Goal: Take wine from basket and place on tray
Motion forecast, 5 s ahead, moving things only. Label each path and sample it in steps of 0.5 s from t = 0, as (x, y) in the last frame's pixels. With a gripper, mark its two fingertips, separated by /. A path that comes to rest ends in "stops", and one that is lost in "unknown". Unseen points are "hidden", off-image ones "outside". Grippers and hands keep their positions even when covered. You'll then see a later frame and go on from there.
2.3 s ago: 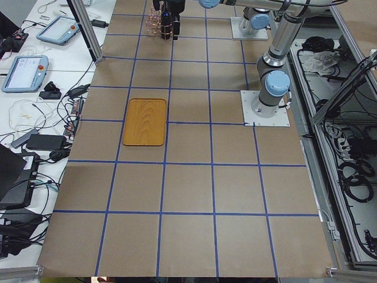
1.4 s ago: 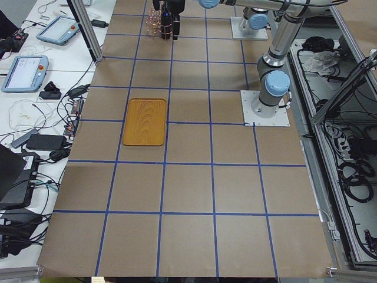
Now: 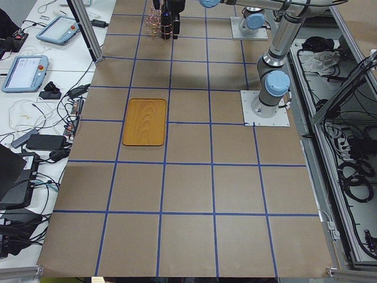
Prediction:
dark wine bottle: (167, 19) (167, 15) (166, 11) (166, 6) (166, 5) (169, 5) (175, 7) (181, 10) (178, 28) (176, 47) (179, 52)
right gripper: (166, 5)/(166, 3) outside outside outside outside outside outside outside outside (175, 30)/(175, 28) (178, 36)/(178, 34)

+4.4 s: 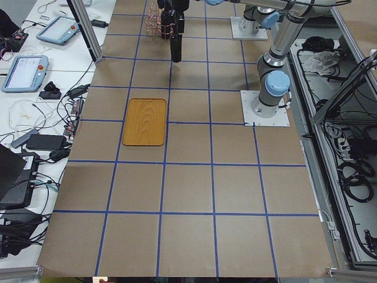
dark wine bottle: (176, 47) (179, 52) stops
left gripper: (180, 38)/(180, 35) (180, 38)/(180, 35) (180, 38)/(180, 35) (180, 35)/(180, 32) (181, 31)/(181, 27) (181, 27)/(181, 23) (180, 31)/(180, 26) (180, 35)/(180, 31) (182, 39)/(182, 35) (180, 40)/(180, 36) (178, 39)/(178, 36)

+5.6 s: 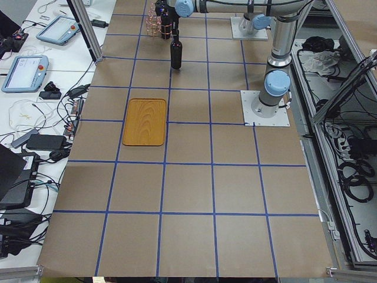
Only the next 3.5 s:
dark wine bottle: (176, 53) (164, 72) (153, 91) (145, 103) (144, 105) (143, 108) stops
left gripper: (176, 38)/(176, 36) (164, 58)/(164, 55) (152, 77)/(152, 74) (147, 86)/(147, 82) (151, 80)/(151, 75) (155, 73)/(155, 68) (164, 58)/(164, 53) (177, 36)/(177, 32)

